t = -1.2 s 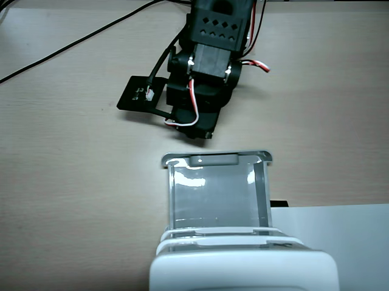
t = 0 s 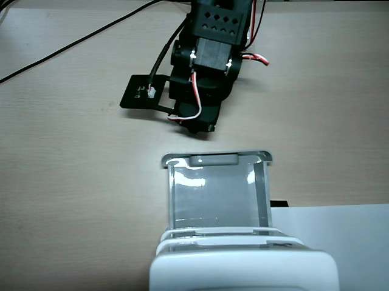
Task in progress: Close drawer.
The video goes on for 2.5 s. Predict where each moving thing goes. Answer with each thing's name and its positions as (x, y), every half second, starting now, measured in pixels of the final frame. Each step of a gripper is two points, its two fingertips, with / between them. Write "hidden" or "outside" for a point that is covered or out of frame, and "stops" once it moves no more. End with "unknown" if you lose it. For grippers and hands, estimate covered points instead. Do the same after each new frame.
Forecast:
gray translucent drawer: (219, 200) (219, 200) (219, 205) (220, 237) (221, 266) (221, 268)
gripper: (194, 132)/(194, 132) (201, 141)/(201, 141) (209, 149)/(209, 149) (209, 189)/(209, 189) (206, 223)/(206, 223) (197, 163)/(197, 163)

